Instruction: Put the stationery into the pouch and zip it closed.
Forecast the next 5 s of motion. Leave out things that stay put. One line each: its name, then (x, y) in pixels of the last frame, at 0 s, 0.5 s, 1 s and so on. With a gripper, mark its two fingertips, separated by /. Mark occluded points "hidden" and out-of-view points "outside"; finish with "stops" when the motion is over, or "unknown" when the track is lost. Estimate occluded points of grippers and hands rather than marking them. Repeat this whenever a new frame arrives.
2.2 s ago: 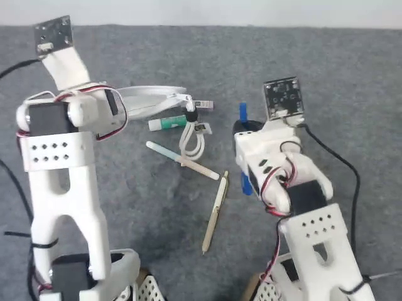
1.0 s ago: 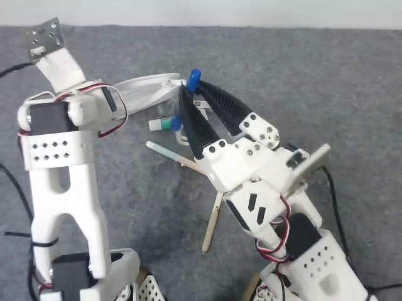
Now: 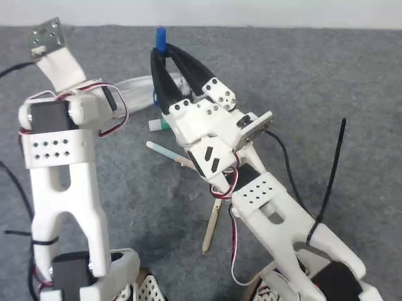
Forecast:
translucent white zipper pouch: (134, 98) (134, 98) (133, 98) (134, 98) (137, 102) (137, 106) (135, 107) (133, 108) (130, 108) stops
blue pen: (159, 69) (155, 55) (147, 64) (152, 86) (155, 96) (142, 104) (137, 106) (135, 106) (133, 106) stops
right gripper: (155, 50)/(167, 45) (151, 34)/(165, 31) (141, 42)/(153, 39) (153, 74)/(166, 71) (158, 88)/(171, 85) (160, 108)/(184, 96) (173, 128)/(197, 115) (188, 146)/(211, 136) (203, 163)/(226, 156) (208, 174)/(231, 169) (209, 181)/(231, 178)

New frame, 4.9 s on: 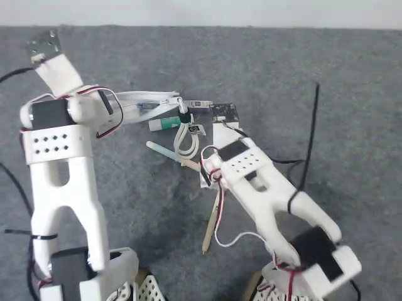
beige and cream pen: (215, 213) (215, 213) (215, 214) (217, 213) (219, 212) (215, 207) (208, 194) (200, 182) (185, 151) (169, 115) (159, 101)
right gripper: (209, 181)/(231, 178) (212, 182)/(231, 180) (215, 183)/(232, 181) (217, 180)/(228, 179) (216, 175)/(225, 174) (213, 167)/(222, 165) (207, 154)/(217, 152) (201, 142)/(213, 139) (190, 117)/(201, 112) (176, 89)/(189, 83) (166, 80)/(178, 73)

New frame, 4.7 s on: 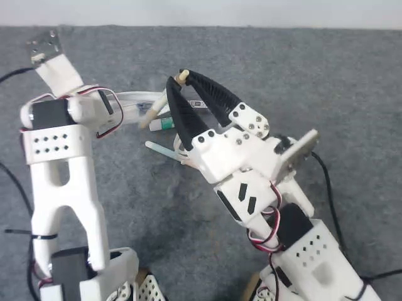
translucent white zipper pouch: (129, 108) (129, 108) (129, 108) (129, 108) (129, 108) (122, 108) (104, 108) (97, 107) stops
beige and cream pen: (163, 101) (157, 101) (150, 103) (138, 110) (130, 108) (123, 109) (105, 109) (97, 109) stops
left gripper: (93, 114)/(95, 109) (93, 114)/(95, 109) (93, 114)/(95, 109) (93, 114)/(95, 109) (93, 114)/(95, 109) (87, 115)/(89, 110) (71, 118)/(73, 113) (65, 119)/(67, 114) stops
right gripper: (171, 78)/(183, 71) (162, 82)/(174, 75) (154, 89)/(165, 82) (150, 109)/(163, 98) (159, 123)/(178, 107) (169, 138)/(189, 122) (175, 154)/(192, 139) (177, 168)/(194, 152) (183, 173)/(199, 159) (191, 172)/(201, 162) (198, 170)/(204, 164)

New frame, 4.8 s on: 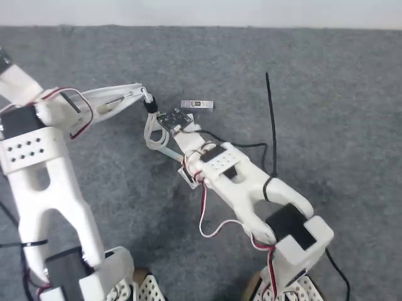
translucent white zipper pouch: (97, 107) (97, 107) (97, 107) (97, 107) (97, 107) (97, 107) (97, 107) (111, 105) (138, 111) (159, 120) (167, 124)
beige and cream pen: (97, 109) (97, 109) (97, 109) (97, 109) (97, 109) (97, 109) (97, 109) (109, 106) (135, 109) (156, 116) (165, 119)
pastel blue and pink pen: (183, 160) (195, 163) (207, 166) (215, 167) (214, 167) hidden (222, 190) (230, 199) (223, 188) (217, 171) (212, 160)
small pencil lead case: (197, 105) (197, 105) (197, 105) (197, 105) (197, 105) (197, 105) (197, 105) (197, 105) hidden (212, 105) (213, 105)
left gripper: (65, 119)/(67, 114) (65, 119)/(67, 114) (65, 119)/(67, 114) (65, 119)/(67, 114) (65, 119)/(67, 114) (65, 119)/(67, 114) (66, 119)/(68, 114) (79, 117)/(81, 112) (101, 116)/(104, 111) (119, 121)/(122, 117) (127, 124)/(130, 120)
right gripper: (195, 171)/(201, 164) (202, 170)/(208, 164) (208, 169)/(215, 164) (208, 166)/(218, 160) (201, 161)/(214, 153) (197, 159)/(208, 152) (204, 167)/(212, 162) (209, 173)/(217, 169) (202, 163)/(212, 159) (201, 149)/(212, 144) (204, 139)/(217, 135)

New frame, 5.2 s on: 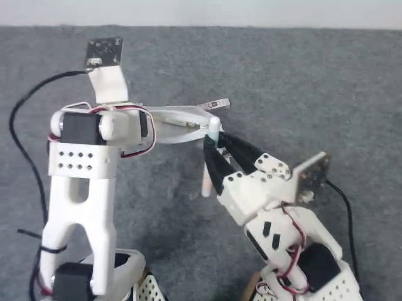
translucent white zipper pouch: (167, 125) (165, 125) (164, 126) (164, 126) (163, 125) (163, 125) (163, 125) (157, 125) (133, 124) (114, 123) (114, 123)
beige and cream pen: (166, 119) (163, 119) hidden hidden hidden hidden hidden hidden (129, 120) hidden hidden
pastel blue and pink pen: (210, 157) (188, 142) (180, 132) (172, 121) (171, 117) (167, 118) (161, 125) (153, 125) (129, 122) (107, 120) (107, 120)
left gripper: (128, 124)/(131, 120) (123, 124)/(126, 120) (122, 125)/(125, 120) (121, 125)/(124, 121) (121, 125)/(124, 121) (121, 125)/(124, 121) (121, 125)/(124, 121) (116, 125)/(119, 121) (92, 127)/(95, 122) (77, 127)/(79, 122) (77, 127)/(79, 122)
right gripper: (207, 136)/(220, 133) (190, 131)/(208, 125) (180, 122)/(197, 116) (170, 113)/(187, 107) (173, 108)/(189, 102) (168, 112)/(183, 105) (165, 122)/(176, 114) (165, 129)/(185, 110) (199, 114)/(221, 105) (199, 105)/(220, 103) (197, 111)/(220, 111)

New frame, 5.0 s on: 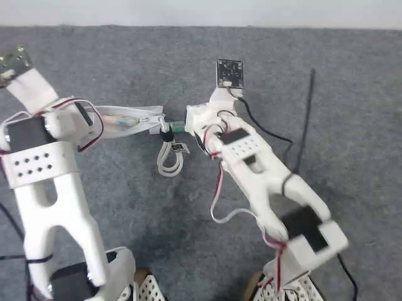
small pencil lead case: hidden hidden hidden hidden (218, 109) (215, 109) (220, 111) (227, 117) (227, 117) (225, 118) (224, 122)
right gripper: (197, 111)/(220, 111) (200, 110)/(221, 115) (202, 108)/(222, 115) (203, 106)/(224, 114) (210, 120)/(230, 124) (205, 104)/(225, 112) (212, 107)/(229, 114) (220, 116)/(231, 120) (221, 116)/(231, 120) (218, 120)/(229, 123) (218, 125)/(228, 127)

